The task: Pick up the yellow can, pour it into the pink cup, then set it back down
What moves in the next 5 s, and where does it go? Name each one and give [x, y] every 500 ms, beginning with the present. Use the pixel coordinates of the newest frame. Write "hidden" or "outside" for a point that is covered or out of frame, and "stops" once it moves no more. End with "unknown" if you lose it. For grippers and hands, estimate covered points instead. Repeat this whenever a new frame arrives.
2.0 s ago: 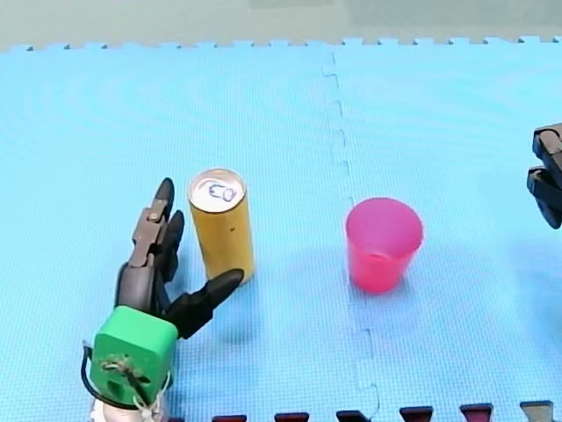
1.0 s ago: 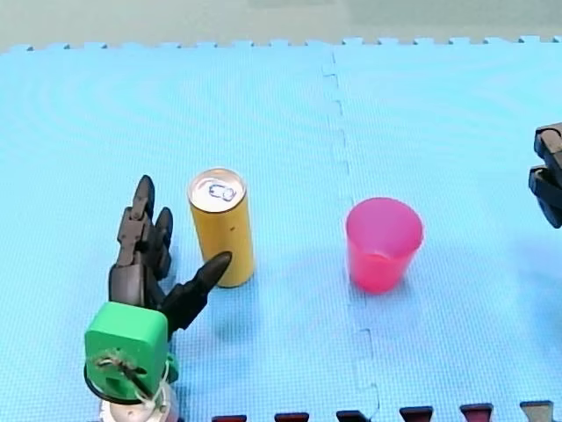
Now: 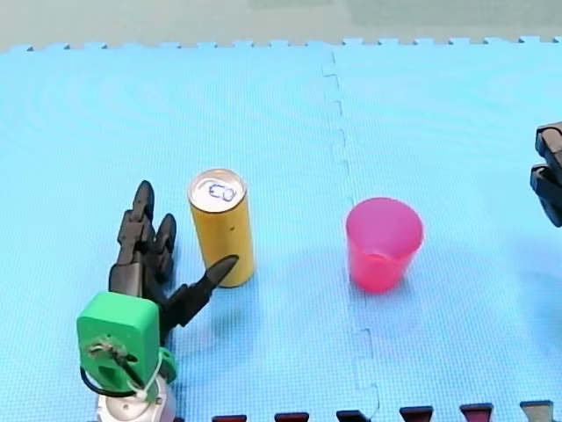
yellow can: [222, 228] [222, 228] [222, 228] [222, 228] [222, 228] [222, 228] [222, 228] [222, 228] [228, 229] [236, 229] [241, 229]
robot's left hand: [205, 232] [214, 240] [211, 231] [218, 226] [224, 225] [225, 217] [233, 217] [233, 213] [238, 209] [250, 208] [261, 216]

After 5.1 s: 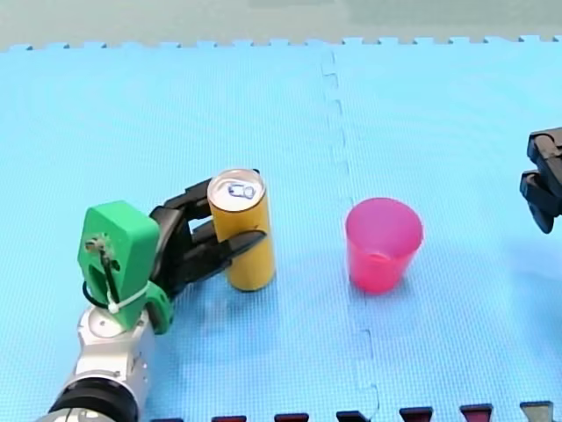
yellow can: [242, 229] [240, 225] [232, 211] [223, 197] [225, 171] [229, 142] [233, 127] [248, 117] [282, 109] [313, 117] [320, 128]
robot's left hand: [264, 219] [266, 235] [255, 224] [246, 195] [242, 180] [250, 137] [251, 129] [261, 122] [300, 112] [330, 126] [319, 134]
robot's right hand: [530, 200] [528, 199] [528, 200] [528, 200] [525, 200] [522, 198] [519, 198] [512, 199] stops

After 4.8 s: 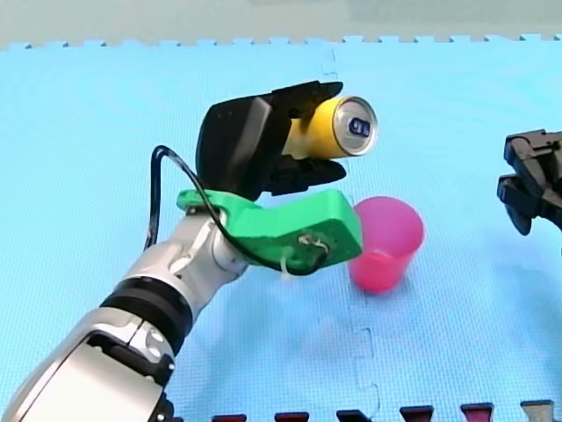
yellow can: [323, 127] [316, 128] [316, 124] [320, 120] [337, 122] [344, 128] [340, 133] [339, 130] [317, 120] [289, 122] [273, 127]
robot's left hand: [325, 135] [316, 130] [311, 128] [313, 116] [334, 116] [338, 125] [331, 130] [330, 126] [314, 118] [294, 119] [286, 131]

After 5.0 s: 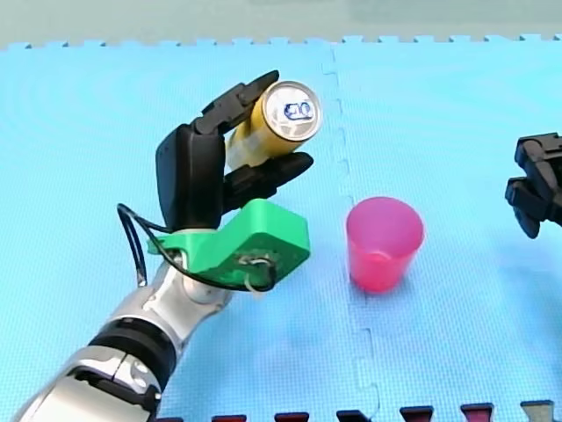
yellow can: [273, 127] [246, 152] [222, 176] [236, 201] [238, 218] stops
robot's left hand: [286, 131] [245, 149] [241, 172] [252, 196] [256, 213] [253, 215] [256, 217] [240, 222] [236, 220] [228, 227] [215, 238]
robot's right hand: [519, 203] [520, 199] [526, 196] [531, 195] [532, 195] [535, 195] [537, 193] [537, 193] [536, 192] [535, 193] [540, 192]

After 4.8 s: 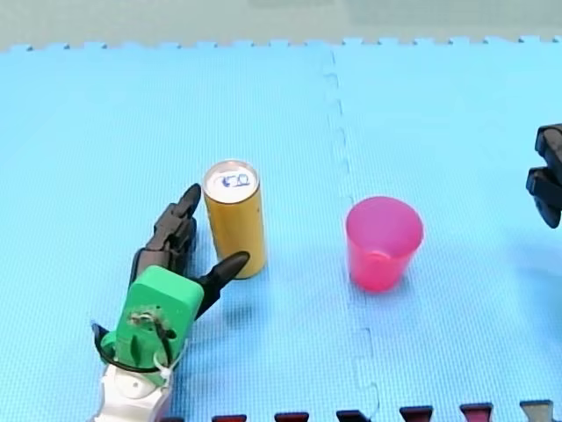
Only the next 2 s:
robot's left hand: [221, 234] [215, 240] [212, 247] stops

